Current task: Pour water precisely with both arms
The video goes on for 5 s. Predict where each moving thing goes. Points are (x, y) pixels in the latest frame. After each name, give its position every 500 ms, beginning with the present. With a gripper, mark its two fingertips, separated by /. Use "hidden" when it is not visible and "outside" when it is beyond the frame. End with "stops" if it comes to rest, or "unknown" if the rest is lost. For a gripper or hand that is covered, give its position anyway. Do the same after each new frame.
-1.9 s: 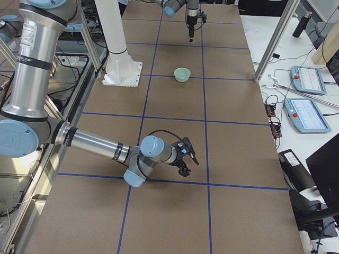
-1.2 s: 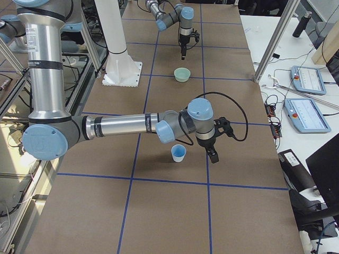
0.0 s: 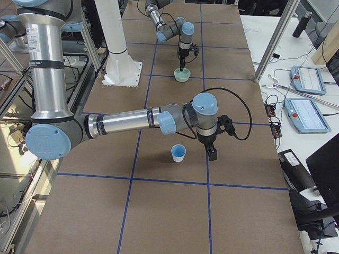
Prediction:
light green bowl: (182, 75) (186, 68) (190, 61) (189, 50) (185, 36) (183, 31) stops
robot's left gripper: (180, 67)/(181, 72) (180, 70)/(180, 72) (185, 65)/(185, 65) (191, 44)/(191, 44) (187, 31)/(187, 31) (182, 26)/(182, 26) (182, 26)/(182, 26) (187, 20)/(186, 22) (193, 9)/(191, 13) outside/(196, 1) outside
robot's right gripper: (204, 143)/(212, 159) (204, 143)/(211, 159) (205, 142)/(212, 158) (205, 142)/(212, 158) (205, 140)/(212, 156) (204, 140)/(212, 155) (204, 139)/(211, 155) (203, 138)/(211, 154) (202, 136)/(208, 153) (204, 135)/(209, 152) (204, 142)/(207, 159)

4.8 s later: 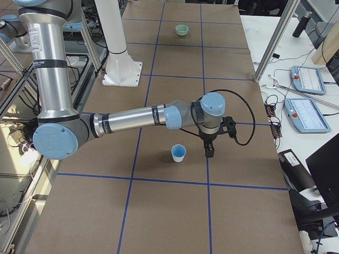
robot's right gripper: (204, 139)/(207, 156) (203, 144)/(206, 161) (203, 144)/(206, 161) (203, 145)/(206, 162) (197, 145)/(200, 162) (196, 144)/(198, 161) (196, 143)/(199, 160) (195, 144)/(198, 161) (195, 146)/(198, 163) stops

